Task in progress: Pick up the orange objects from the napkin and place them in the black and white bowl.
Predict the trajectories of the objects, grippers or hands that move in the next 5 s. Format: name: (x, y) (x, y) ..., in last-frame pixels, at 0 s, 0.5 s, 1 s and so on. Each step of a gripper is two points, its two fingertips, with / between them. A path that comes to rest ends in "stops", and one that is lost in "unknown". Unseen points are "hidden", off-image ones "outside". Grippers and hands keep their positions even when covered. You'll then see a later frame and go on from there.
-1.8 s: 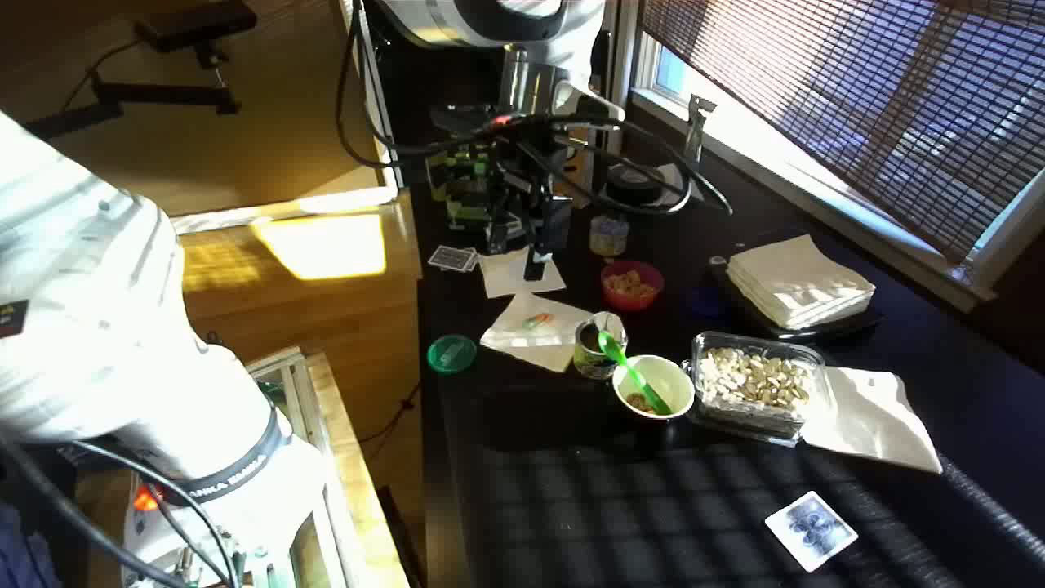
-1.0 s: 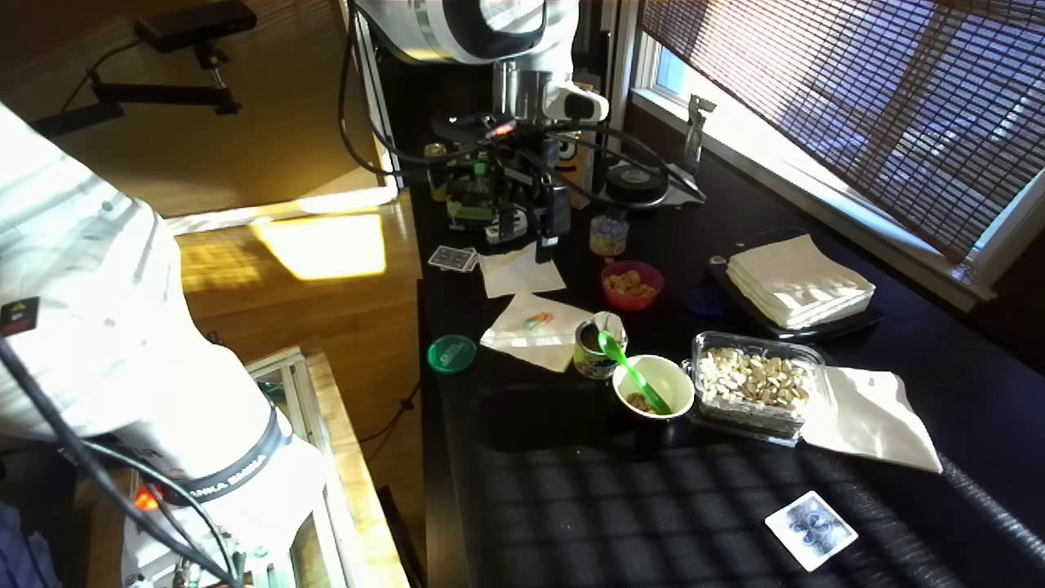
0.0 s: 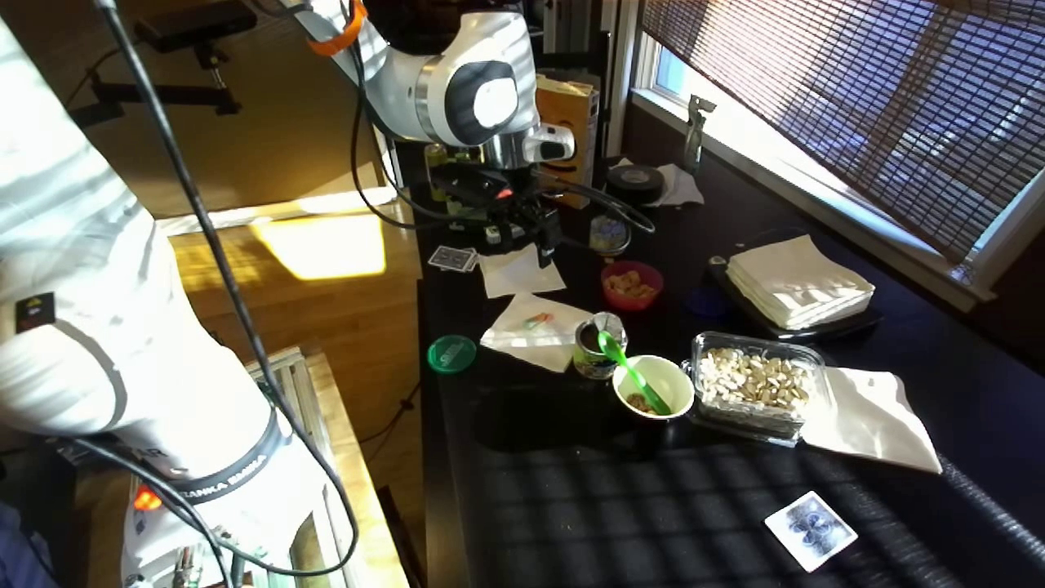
orange and green gummy worm: (531, 322) (531, 322) (531, 322) (531, 322) (531, 322) (531, 322) (531, 322) (532, 323) (532, 323) (538, 321) (560, 313)
gripper: (546, 264)/(512, 247) (539, 300)/(507, 281) (536, 312)/(506, 291) (539, 322)/(513, 301) (545, 325)/(522, 305) (546, 326)/(527, 309) (544, 324)/(531, 312) (540, 322)/(534, 317) (538, 320)/(537, 319) (543, 320)/(542, 319) (557, 311)/(555, 310)

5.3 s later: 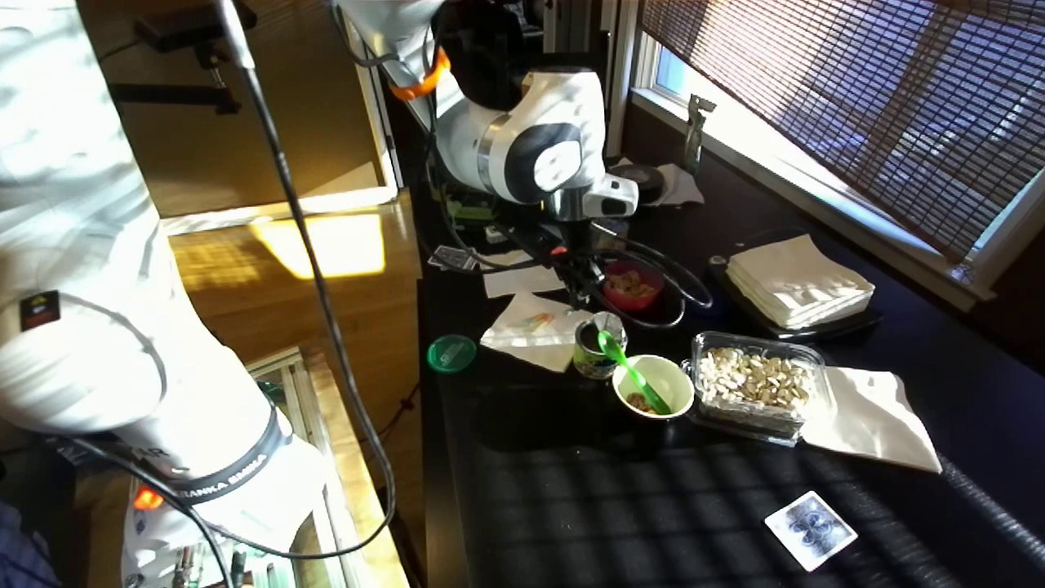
orange and green gummy worm: (581, 305) (618, 321) (640, 336) (644, 353) (648, 369) (655, 394) (658, 408) stops
gripper: (582, 307)/(581, 306) (625, 325)/(623, 323) (639, 345)/(637, 343) (649, 362)/(647, 361) (654, 374)/(652, 372) (661, 382)/(652, 372) (641, 340)/(615, 319) (574, 294)/(544, 275) (562, 308)/(530, 289) (556, 325)/(525, 306) (555, 327)/(529, 311)

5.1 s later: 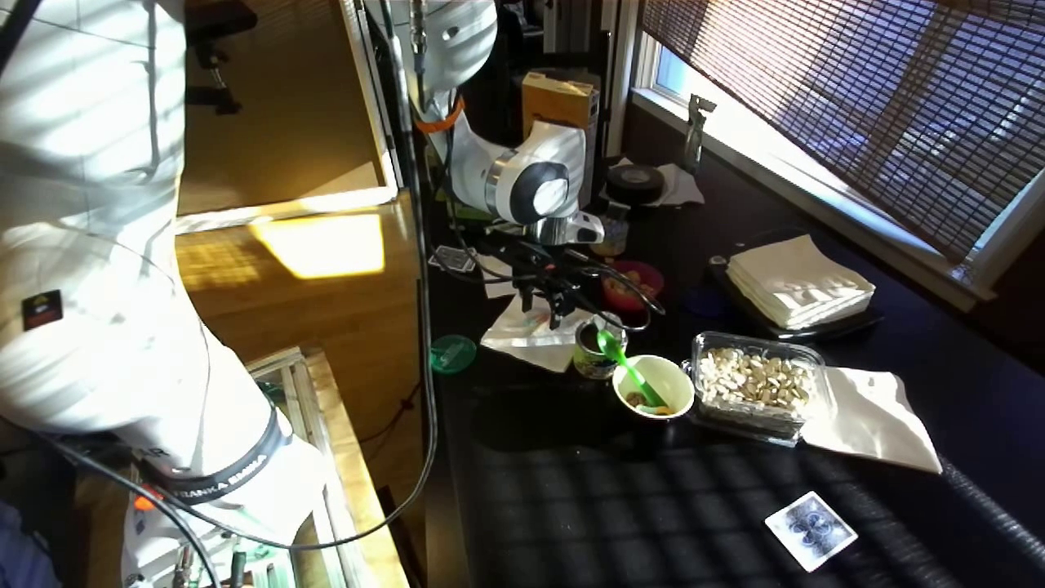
orange and yellow gummy worm: (540, 322) (540, 322) (540, 322) (540, 322) (540, 322) (542, 322) (544, 320) (545, 319) (547, 317) (553, 311) (570, 292)
gripper: (555, 327)/(530, 311) (554, 328)/(534, 315) (553, 328)/(536, 317) (555, 328)/(539, 318) (553, 327)/(539, 318) (549, 326)/(541, 321) (549, 319)/(548, 318) (549, 319)/(548, 318) (553, 317)/(552, 316) (558, 308)/(557, 308) (574, 290)/(572, 289)

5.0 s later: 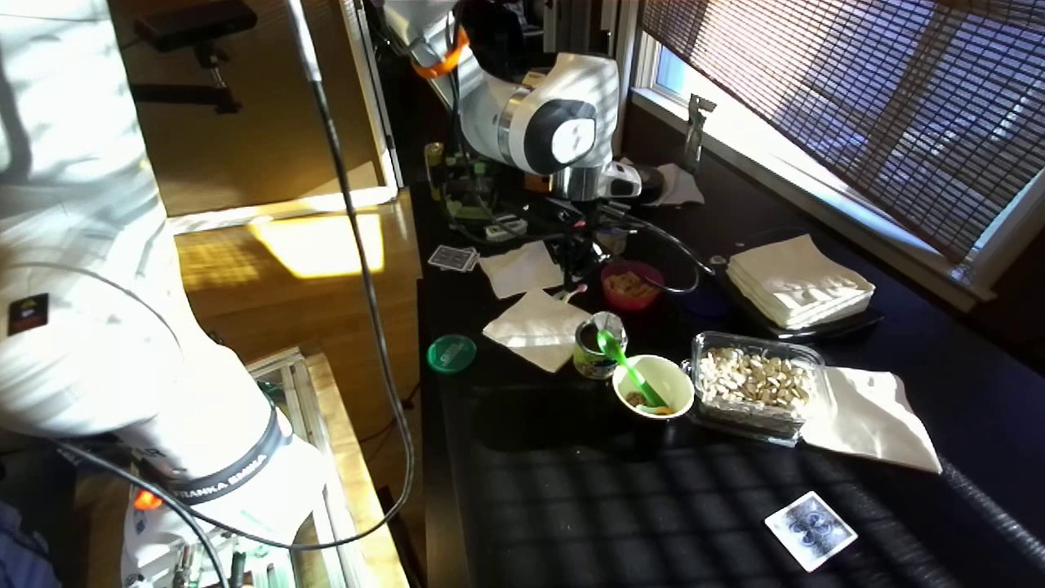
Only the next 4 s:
orange and yellow gummy worm: (570, 292) (604, 292) (640, 322) (649, 344) (654, 363) (659, 388) (661, 403) stops
gripper: (574, 290)/(572, 289) (605, 288)/(604, 287) (641, 316)/(640, 316) (649, 339)/(648, 338) (651, 360)/(650, 360) (663, 373)/(654, 364) (675, 369)/(647, 342) (655, 332)/(625, 300) (612, 314)/(587, 284)

